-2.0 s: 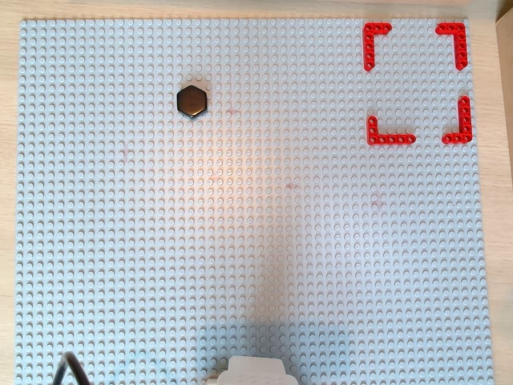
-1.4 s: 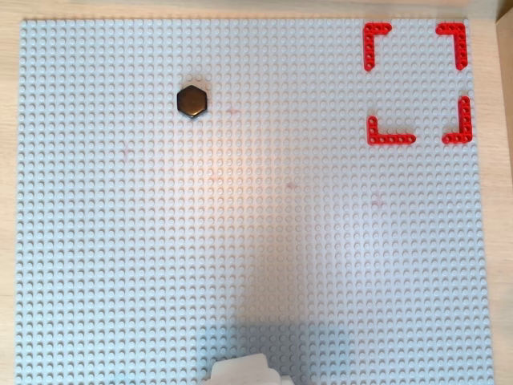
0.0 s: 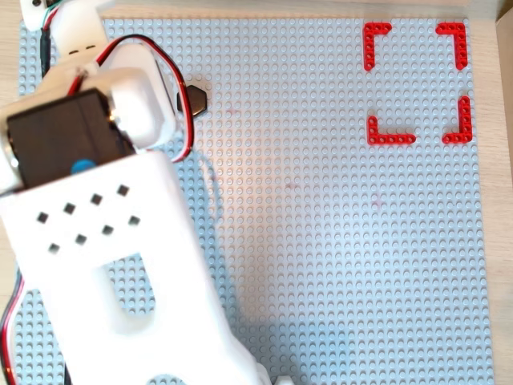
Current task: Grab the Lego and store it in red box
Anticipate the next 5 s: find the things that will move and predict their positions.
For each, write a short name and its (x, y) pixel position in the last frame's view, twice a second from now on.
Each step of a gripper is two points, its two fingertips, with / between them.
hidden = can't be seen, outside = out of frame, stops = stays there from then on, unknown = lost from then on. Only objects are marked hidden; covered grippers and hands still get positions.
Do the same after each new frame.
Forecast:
white robot gripper: (127, 122)/(141, 117) (142, 119)/(162, 113) (170, 108)/(199, 102) (159, 111)/(195, 102) (171, 103)/(211, 96) (183, 95)/(226, 90) (190, 92)/(236, 89) (177, 114)/(220, 107) (167, 114)/(208, 107) (191, 128)/(237, 124) (165, 132)/(220, 123)

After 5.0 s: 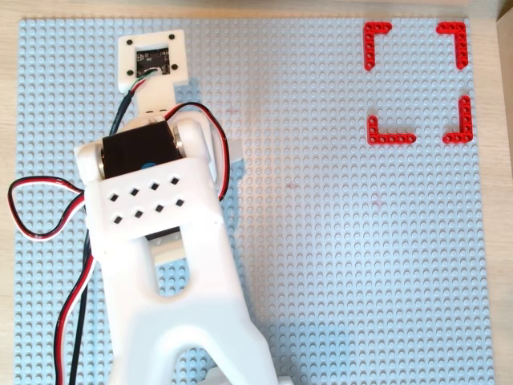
white robot gripper: (165, 132)/(220, 123) (166, 120)/(217, 111) (174, 109)/(209, 103) (198, 105)/(232, 102) (267, 95)/(301, 98) (347, 84)/(378, 92) (410, 79)/(440, 92) (412, 79)/(442, 91) (409, 83)/(450, 99) outside outside

